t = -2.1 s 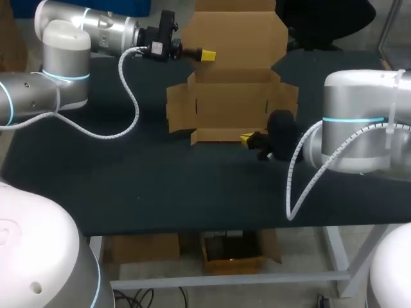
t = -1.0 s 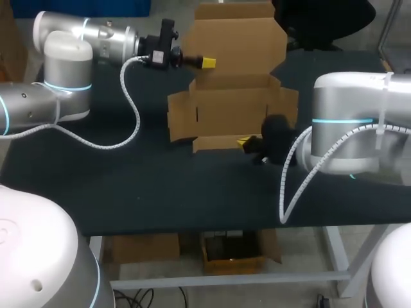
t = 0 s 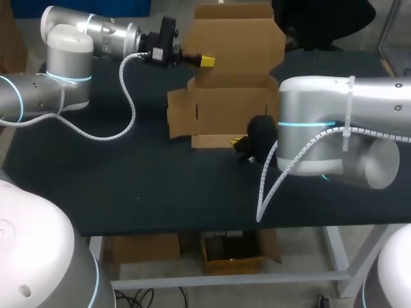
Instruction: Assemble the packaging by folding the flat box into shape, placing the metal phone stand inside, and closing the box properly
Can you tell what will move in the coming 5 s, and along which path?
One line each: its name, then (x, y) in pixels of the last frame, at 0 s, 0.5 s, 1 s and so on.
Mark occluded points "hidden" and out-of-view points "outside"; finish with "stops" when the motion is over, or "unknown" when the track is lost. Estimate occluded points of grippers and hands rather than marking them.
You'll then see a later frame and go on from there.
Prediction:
brown cardboard box: (232, 78) (233, 79) (233, 79) (233, 79) (234, 80) (233, 81) (232, 84) (232, 85) (232, 86) (233, 88) (233, 91)
robot's left gripper: (209, 60) (210, 61) (210, 62) (210, 62) (210, 63) (209, 66) (209, 72) (208, 74) (209, 76) (209, 81) (209, 86)

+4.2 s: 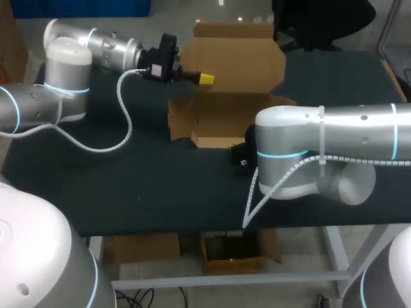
brown cardboard box: (232, 87) (233, 89) (233, 92) (234, 95) (234, 97) (234, 99) stops
robot's left gripper: (209, 77) (209, 82) (210, 88) (210, 93) (212, 94) (211, 98) stops
robot's right gripper: (236, 148) (236, 148) (236, 148) (236, 148) (236, 148) (236, 148) (236, 148) (236, 148) (236, 147) (245, 149) (261, 158)

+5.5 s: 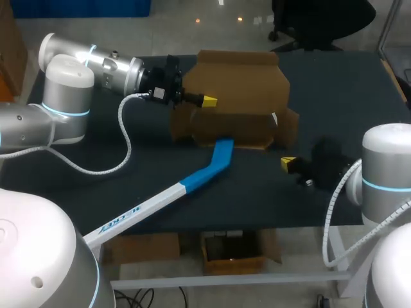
brown cardboard box: (235, 101) (235, 95) (236, 89) stops
blue and white hockey stick: (161, 200) (153, 202) (145, 204) (148, 305) hidden hidden hidden hidden hidden hidden hidden
robot's left gripper: (212, 100) (212, 100) (212, 100) (212, 100) (212, 100) (212, 100) (212, 100) (212, 100) (212, 100) (213, 97) (212, 90)
robot's right gripper: (288, 162) (310, 159) (321, 157) (327, 153) (328, 151) (322, 154) (321, 160) (323, 166) (328, 169) stops

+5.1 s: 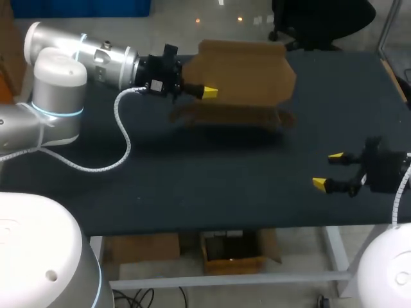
brown cardboard box: (236, 86) (233, 92) (234, 92) (234, 92) (235, 91) (235, 91) (235, 92) (237, 91) (236, 94) stops
robot's left gripper: (212, 90) (207, 82) (207, 81) (209, 80) (209, 78) (210, 78) (210, 79) (212, 79) (214, 77) (211, 84) (212, 83)
robot's right gripper: (327, 169) (327, 169) (330, 169) (332, 169) (333, 170) (334, 172) (335, 172) (336, 173) (336, 173) (333, 171) (329, 171)

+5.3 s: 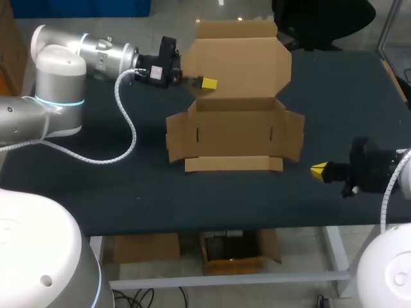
robot's right gripper: (319, 170) (299, 170) (278, 169) (260, 167) (248, 170) (242, 167) stops

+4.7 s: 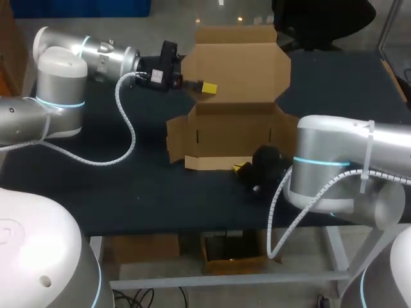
brown cardboard box: (235, 99) (235, 101) (235, 103) (235, 107) (236, 111) (236, 114) (236, 115) (235, 116) stops
robot's left gripper: (211, 87) (211, 89) (210, 93) (211, 102) (209, 109) (212, 112) (212, 114) (210, 116) (209, 119) stops

